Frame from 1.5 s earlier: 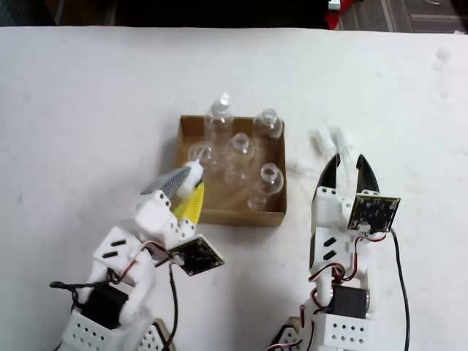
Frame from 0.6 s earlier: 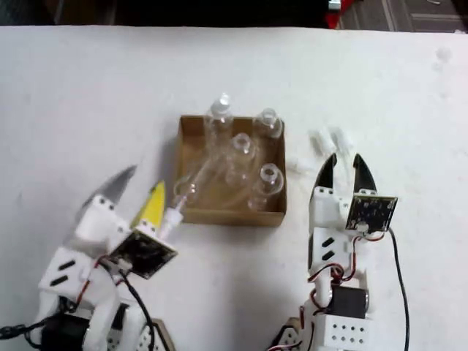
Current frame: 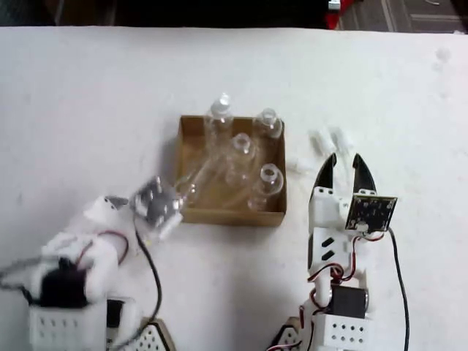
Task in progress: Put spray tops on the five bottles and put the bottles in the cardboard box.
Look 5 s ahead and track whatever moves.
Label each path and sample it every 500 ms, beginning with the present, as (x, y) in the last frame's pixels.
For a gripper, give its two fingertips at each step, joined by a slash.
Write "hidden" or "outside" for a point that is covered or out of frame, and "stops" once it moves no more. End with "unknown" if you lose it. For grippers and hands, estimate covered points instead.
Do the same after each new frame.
clear bottle with spray top: (195, 187) (195, 187) (195, 187) (197, 184) (208, 167) (210, 167) (209, 171) (209, 175) (213, 169) (220, 160) (229, 151)
clear bottle with spray top: (219, 127) (219, 127) (219, 127) (220, 126) (229, 121) (230, 121) (230, 121) (230, 122) (229, 122) (228, 121) (225, 121)
clear plastic bottle: (239, 159) (239, 159) (239, 159) (242, 158) (255, 157) (260, 157) (263, 158) (265, 158) (266, 158) stops
left gripper: (132, 200)/(152, 228) (142, 206)/(163, 233) (153, 212)/(174, 237) (156, 210)/(176, 234) (161, 192)/(176, 210) (158, 192)/(173, 209) (153, 196)/(169, 214) (148, 200)/(165, 219) (158, 189)/(171, 204) (173, 171)/(185, 186) (195, 158)/(206, 174)

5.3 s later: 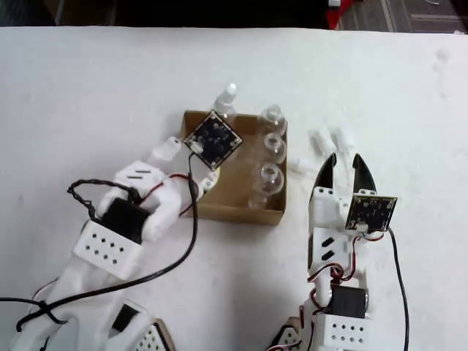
clear bottle with spray top: (233, 146) (238, 143) (242, 140) stops
left gripper: (208, 153)/(220, 168) (222, 138)/(235, 152) (235, 123)/(250, 136) (235, 112)/(261, 129) (206, 99)/(247, 113) (132, 108)/(180, 113) (129, 123)/(156, 118) (132, 124)/(156, 120) (132, 121)/(156, 117) stops
right gripper: (335, 153)/(357, 154) (335, 153)/(357, 153) (334, 153)/(357, 153) (334, 153)/(357, 153) (333, 153)/(355, 153) (318, 153)/(341, 150) (274, 146)/(300, 135) (238, 120)/(270, 108) (230, 114)/(260, 103) (231, 111)/(261, 102) (233, 110)/(262, 102)

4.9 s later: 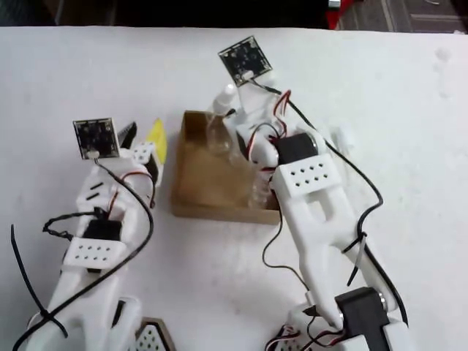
right gripper: (233, 110)/(262, 101) (236, 112)/(264, 105) (239, 115)/(265, 109) (240, 118)/(261, 113) (241, 119)/(257, 116) (242, 122)/(258, 118) (231, 116)/(252, 110) (222, 107)/(247, 100) (220, 105)/(243, 98) (219, 105)/(239, 98) (218, 105)/(235, 99)

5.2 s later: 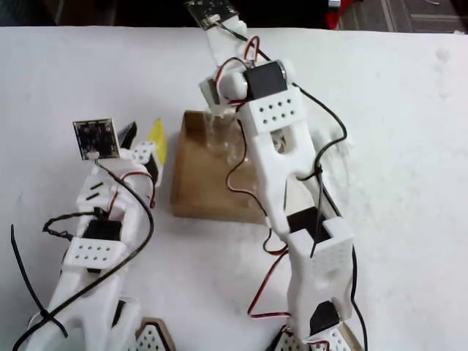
white spray top: (325, 148) (325, 148) (325, 148) (325, 148) (325, 148) (325, 148) (325, 148) (324, 148) (319, 150) (309, 152) (311, 152)
right gripper: (218, 106)/(234, 99) (217, 107)/(232, 98) (216, 107)/(231, 97) (216, 107)/(235, 95) (258, 113)/(278, 107) (309, 120)/(329, 122) (346, 128)/(367, 136) (327, 137)/(350, 144) (329, 139)/(349, 146) (333, 138)/(347, 143) (345, 100)/(361, 104)

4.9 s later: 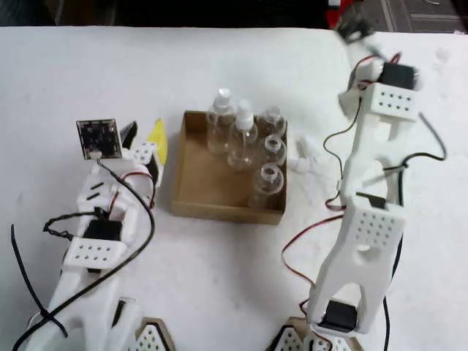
white spray top: hidden (344, 45) (334, 80) (297, 56) (270, 31) (269, 35) (268, 47) (274, 45) (278, 43) (276, 48) (270, 64)
right gripper: (348, 112)/(362, 117) (334, 51)/(358, 53) (320, 72)/(346, 74) (285, 43)/(307, 43) (254, 26)/(281, 20) (254, 27)/(279, 21) (254, 32)/(276, 28) (262, 29)/(284, 26) (265, 27)/(288, 26) (263, 31)/(284, 28) (258, 49)/(276, 45)

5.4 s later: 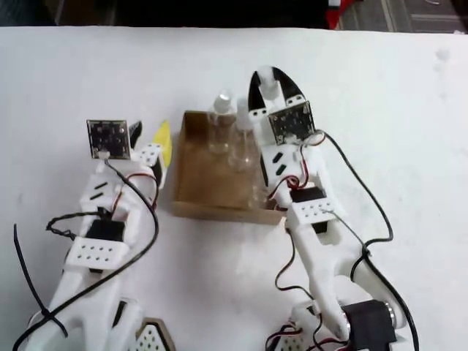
white spray top: (268, 85) (275, 91) (277, 97) (279, 104) (278, 107) (276, 106) (274, 106) (275, 108) (276, 109) (275, 112) (274, 114)
right gripper: (256, 71)/(273, 67) (264, 75)/(282, 74) (266, 84)/(287, 81) (268, 92)/(293, 87) (267, 93)/(290, 89) (265, 89)/(282, 87) (264, 85)/(276, 85) (265, 85)/(283, 83) (266, 85)/(289, 82) (318, 86)/(343, 86) (357, 87)/(383, 88)

